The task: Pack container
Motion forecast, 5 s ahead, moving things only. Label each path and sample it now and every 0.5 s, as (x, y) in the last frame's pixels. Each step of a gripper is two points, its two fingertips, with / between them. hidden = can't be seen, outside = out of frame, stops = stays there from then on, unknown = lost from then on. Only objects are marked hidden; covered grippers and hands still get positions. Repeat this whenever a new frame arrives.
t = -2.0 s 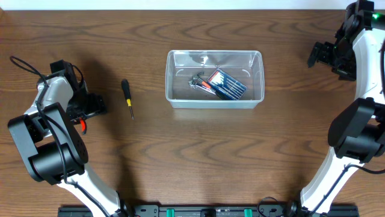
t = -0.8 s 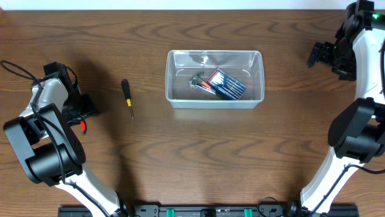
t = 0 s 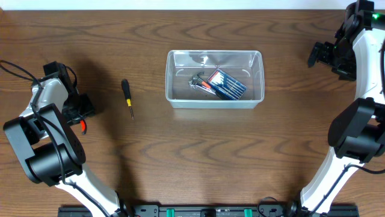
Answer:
red-handled pliers: (77, 121) (77, 121) (77, 121) (77, 121) (77, 121) (77, 120) (78, 120) (78, 120) (78, 120) (78, 121) (72, 111)
robot's left gripper: (80, 120)/(90, 116) (80, 120)/(87, 117) (79, 119)/(86, 116) (79, 119)/(86, 116) (80, 119)/(86, 116) (81, 118)/(85, 117) (81, 118)/(84, 117) (82, 118)/(84, 117) (82, 118)/(84, 117) (82, 119)/(84, 118) (75, 107)/(76, 106)

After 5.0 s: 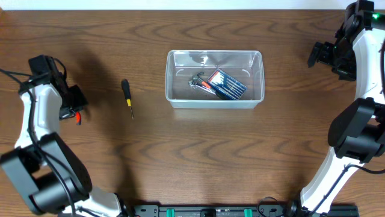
red-handled pliers: (72, 111) (92, 93) (129, 67) (171, 54) (200, 90) stops
robot's left gripper: (75, 107)/(76, 106) (89, 85)/(90, 84) (143, 62)/(145, 61) (177, 53)/(179, 53) (203, 63)/(205, 63) (201, 64)/(203, 64) (135, 48)/(137, 47) (101, 82)/(103, 81) (117, 96)/(120, 95) stops

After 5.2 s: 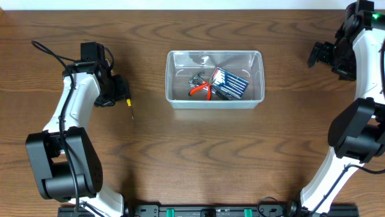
robot's left gripper: (118, 96)/(120, 95) (106, 101)/(132, 91) (106, 101)/(132, 91) (106, 101)/(132, 91) (106, 101)/(132, 91) (106, 102)/(132, 92) (106, 102)/(132, 92) (106, 101)/(132, 91) (106, 96)/(131, 87) (110, 97)/(136, 90) (115, 99)/(141, 94)

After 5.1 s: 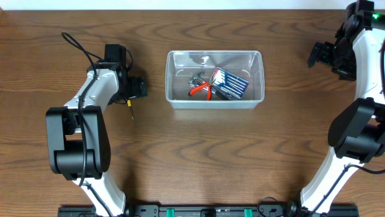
robot's left gripper: (115, 96)/(141, 91) (113, 92)/(137, 85) (113, 93)/(137, 84) (111, 95)/(136, 87) (112, 100)/(137, 92) (112, 97)/(136, 89) (112, 96)/(136, 89) (113, 95)/(135, 88) (117, 93)/(131, 89) (117, 96)/(131, 92) (117, 96)/(130, 93)

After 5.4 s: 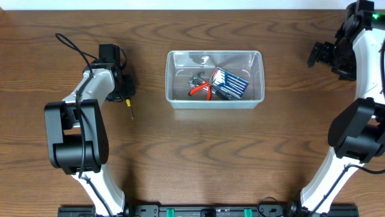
black and yellow screwdriver: (127, 98) (126, 99) (125, 99) (124, 99) (123, 96) (115, 76) (150, 76) (185, 75) (200, 80) (201, 85) (197, 81)
robot's left gripper: (118, 93)/(128, 91) (119, 92)/(126, 91) (120, 92)/(125, 91) (121, 92)/(124, 91) (121, 89)/(124, 88) (110, 62)/(113, 61) (158, 48)/(162, 48) (200, 62)/(204, 63) (206, 69)/(209, 70) (205, 72)/(209, 73) (197, 66)/(200, 67)

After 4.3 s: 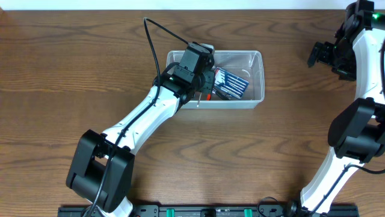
black and yellow screwdriver: (202, 86) (200, 83) (193, 79) (193, 87) (192, 93) stops
robot's left gripper: (206, 73)/(209, 74) (202, 70)/(206, 71) (195, 66)/(198, 66) (198, 77)/(201, 78) (196, 82)/(201, 85) (191, 74)/(205, 82) (169, 57)/(195, 68) (96, 64)/(128, 60) (64, 101)/(94, 86) (74, 102)/(104, 89) (87, 98)/(115, 89)

